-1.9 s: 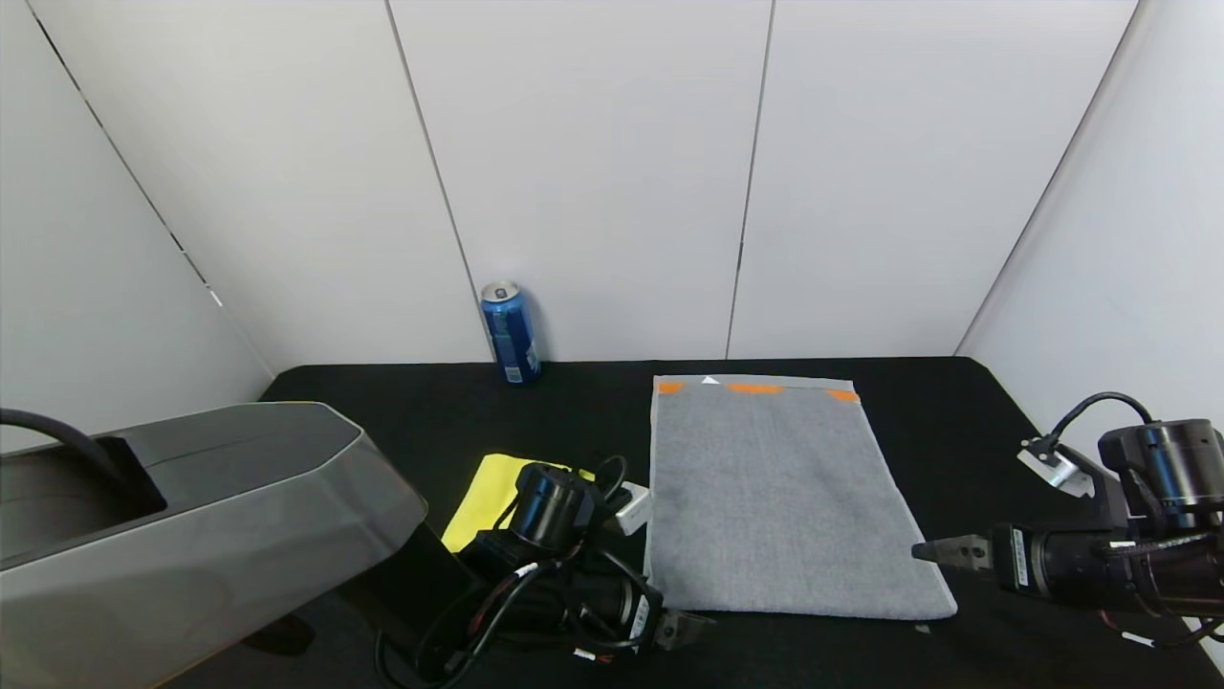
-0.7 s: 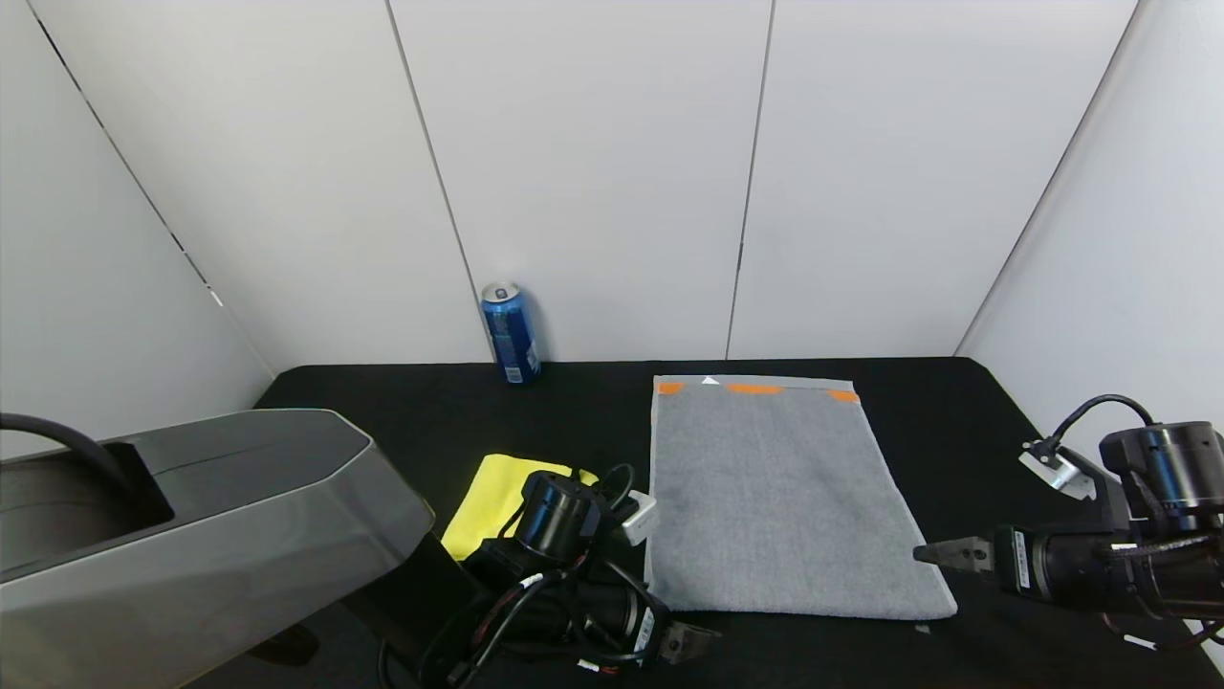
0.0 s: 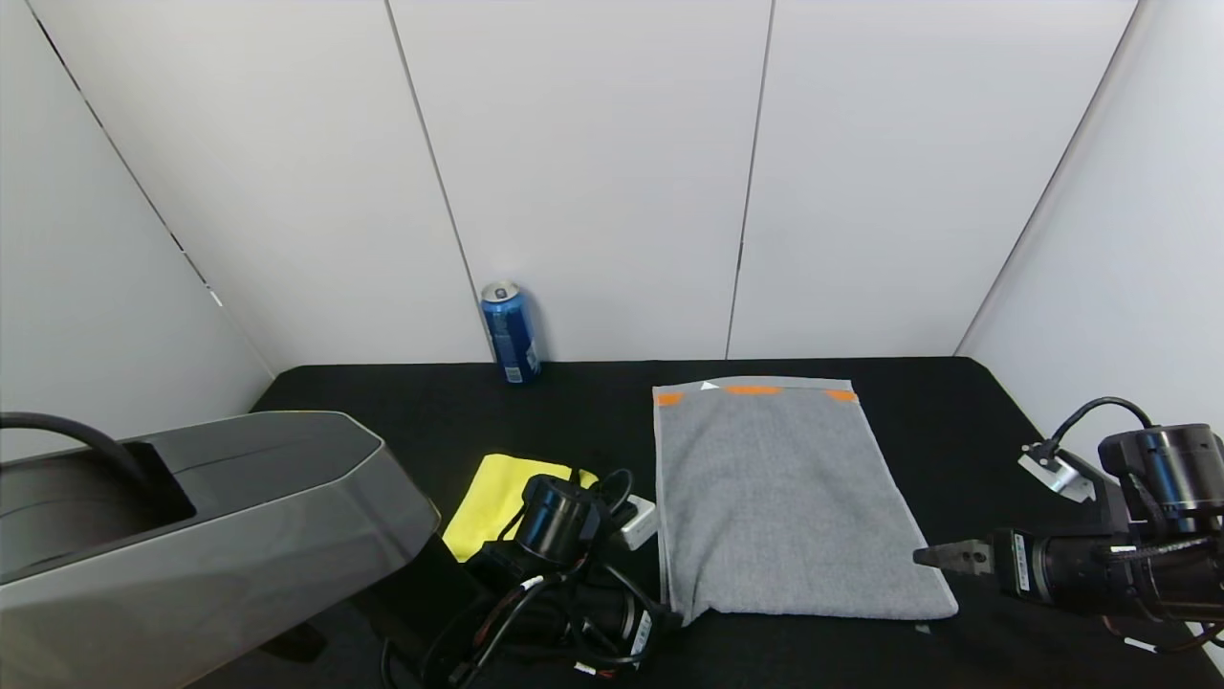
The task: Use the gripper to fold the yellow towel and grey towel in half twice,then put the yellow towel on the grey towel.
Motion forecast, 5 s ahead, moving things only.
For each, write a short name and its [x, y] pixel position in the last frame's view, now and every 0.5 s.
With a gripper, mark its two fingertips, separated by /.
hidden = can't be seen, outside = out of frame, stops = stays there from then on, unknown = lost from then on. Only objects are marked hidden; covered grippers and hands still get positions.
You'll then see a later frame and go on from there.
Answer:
robot's left gripper: [672, 618]/[679, 623] [659, 600]/[662, 602] stops
robot's right gripper: [923, 559]/[988, 580] [916, 564]/[981, 585] [902, 571]/[966, 589] [900, 581]/[964, 600] [894, 577]/[958, 593] [884, 582]/[950, 596] [880, 585]/[945, 598] [877, 589]/[940, 602] [896, 593]/[927, 600] [920, 632]/[924, 632] [919, 595]/[923, 595]

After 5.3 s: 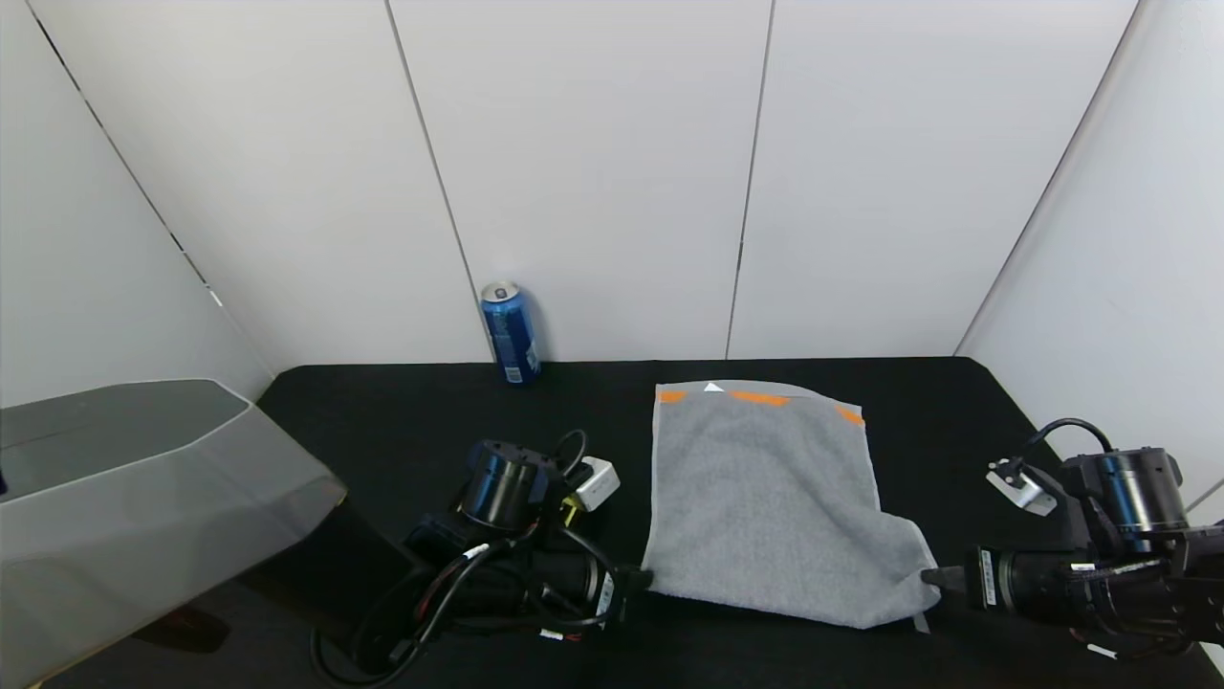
grey towel with orange stripe: [777, 509] [769, 513] [773, 532] [779, 553] [782, 563] [776, 546] [769, 535] stops
robot's left gripper: [644, 579]/[647, 580] [630, 578]/[634, 580] [615, 591]/[619, 593] [594, 617]/[597, 619] [586, 620]/[590, 623] [605, 551]/[609, 553] [626, 518]/[629, 520] [638, 486]/[641, 488] [633, 470]/[636, 471] [637, 462]/[640, 463] [624, 454]/[651, 462]
robot's right gripper: [928, 579]/[932, 580] [939, 572]/[943, 573] [963, 595]/[967, 595] [1008, 647]/[1012, 648] [1022, 645]/[1025, 645] [990, 583]/[994, 585] [952, 523]/[956, 525] [929, 492]/[932, 493] [911, 482]/[914, 484] [905, 478]/[908, 479] [893, 474]/[917, 485]

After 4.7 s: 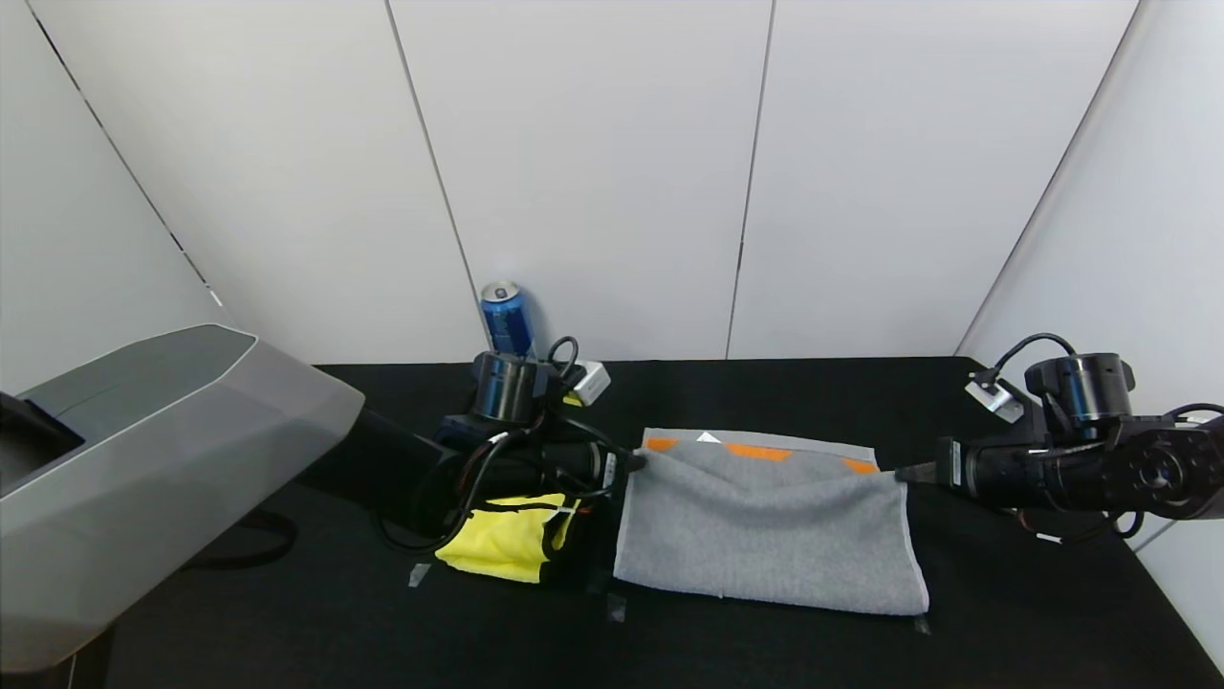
grey towel with orange stripe: [767, 526] [767, 526] [767, 526] [767, 526] [767, 526] [767, 526] [767, 526] [767, 526] [765, 526] [770, 522] [815, 513]
robot's left gripper: [635, 459]/[642, 461] [611, 441]/[651, 453] [591, 422]/[644, 436] [525, 417]/[582, 426] [516, 409]/[575, 416] [515, 407]/[576, 415] stops
robot's right gripper: [903, 478]/[909, 481] [894, 467]/[928, 483] [896, 474]/[942, 497] [887, 513]/[940, 537] [876, 523]/[936, 545] [853, 539]/[915, 556] [844, 537]/[905, 553] [853, 542]/[892, 552] [871, 548]/[876, 549] [888, 537]/[892, 538] [948, 505]/[953, 507]

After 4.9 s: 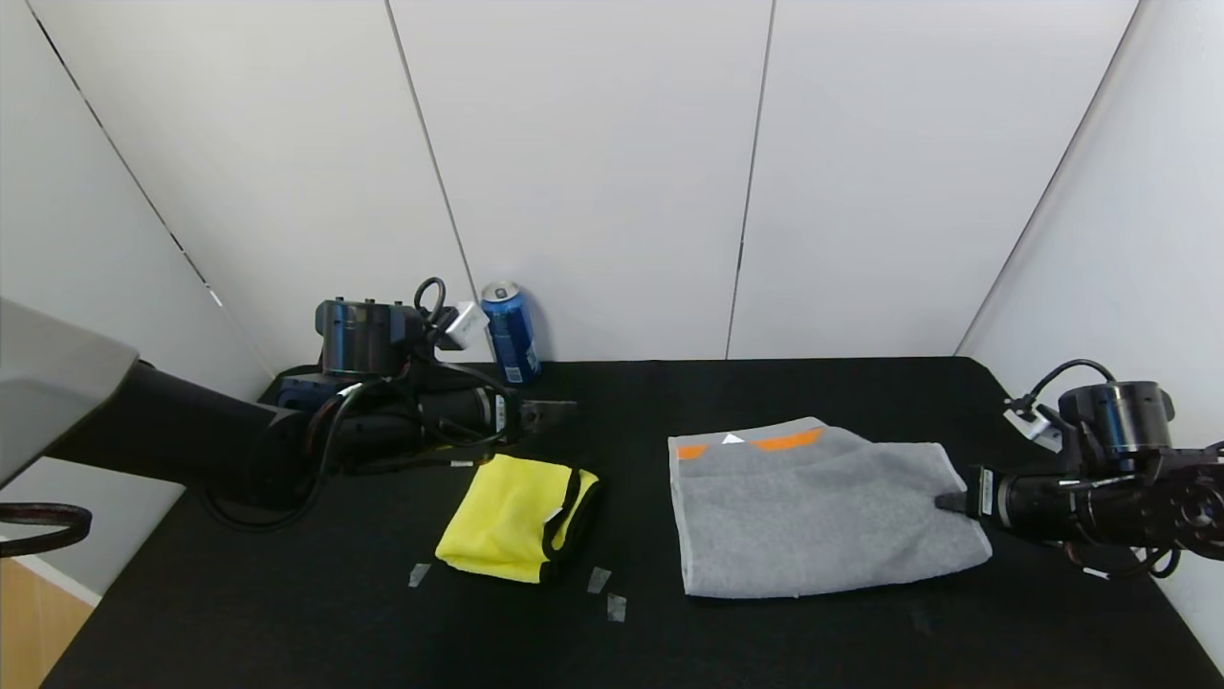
grey towel with orange stripe: [815, 513] [814, 511] [778, 507] [760, 517] [752, 521] [749, 521] [746, 521] stops
robot's left gripper: [511, 401]/[572, 408] [508, 398]/[569, 405] [506, 393]/[567, 400] [504, 391]/[565, 398] [503, 391]/[564, 398] [503, 390]/[564, 397] [502, 388]/[564, 394] [501, 385]/[563, 391] stops
robot's right gripper: [942, 507]/[946, 508] [921, 484]/[925, 485] [826, 458]/[831, 459] [750, 491]/[755, 491] [706, 532]/[710, 532] [698, 544]/[702, 543] [688, 531]/[718, 527] [665, 491]/[721, 485] [699, 494]/[763, 490] [695, 507]/[759, 504] [683, 486]/[747, 485]

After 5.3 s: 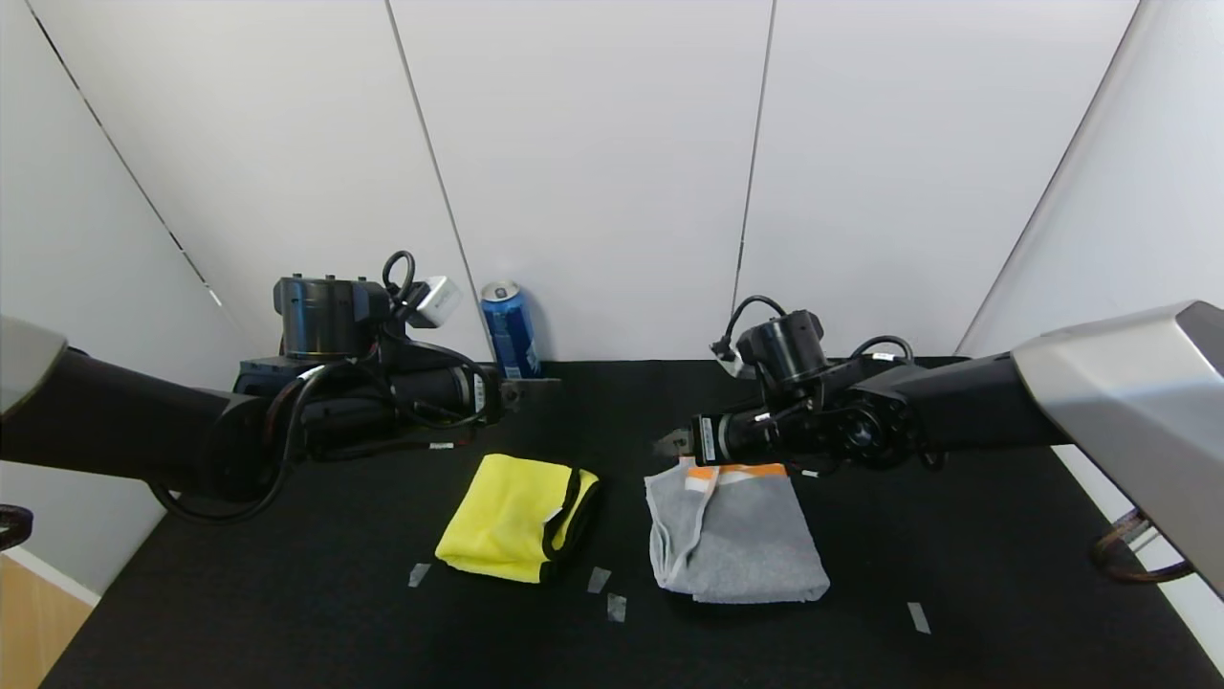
robot's left gripper: [493, 380]/[556, 386] [493, 379]/[555, 385] [518, 399]/[578, 401] [598, 487]/[662, 476] [624, 539]/[688, 516] [639, 557]/[706, 538] [673, 566]/[744, 553] [679, 578]/[750, 566] [685, 587]/[759, 581] [693, 594]/[769, 595] [693, 596]/[770, 600]
robot's right gripper: [663, 450]/[726, 450] [614, 431]/[677, 429] [687, 417]/[749, 422] [777, 465]/[840, 472] [767, 483]/[830, 488] [757, 504]/[820, 507] [757, 508]/[820, 512] [749, 510]/[810, 515] [744, 509]/[804, 517] [744, 513]/[803, 521] [766, 517]/[783, 519]

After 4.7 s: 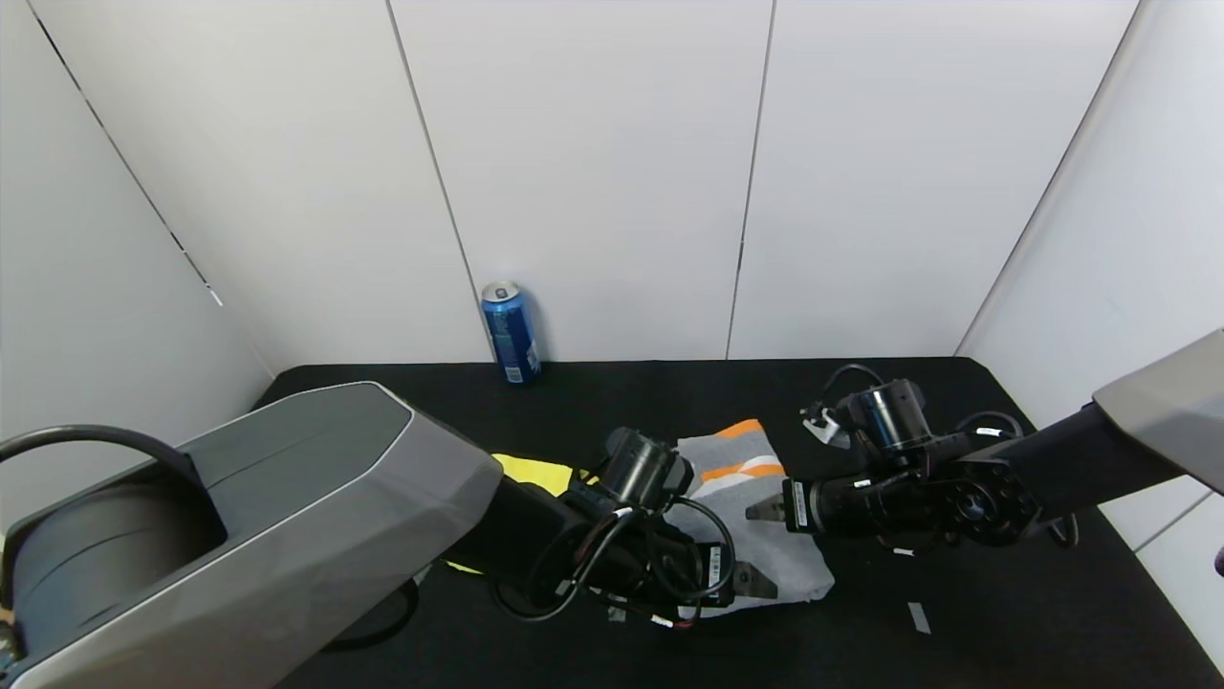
grey towel with orange stripe: [738, 521] [738, 519] [738, 519] [739, 521] [739, 521] [735, 513] [709, 485] [666, 444] [623, 404] [591, 412] [561, 427]
robot's left gripper: [692, 594]/[769, 597] [692, 596]/[769, 600] [691, 598]/[769, 611] [706, 600]/[753, 610] [725, 607]/[732, 608] [718, 584]/[725, 585] [689, 536]/[695, 537] [626, 464]/[632, 463] [564, 411]/[569, 409] [536, 391]/[542, 389] [483, 377]/[488, 375]
robot's right gripper: [752, 516]/[796, 521] [772, 518]/[776, 519] [772, 520]/[776, 520] [773, 521]/[777, 521] [774, 521]/[778, 521] [775, 512]/[780, 513] [768, 483]/[772, 483] [724, 427]/[728, 428] [645, 407]/[650, 407] [584, 407]/[589, 406] [540, 397]/[545, 397]

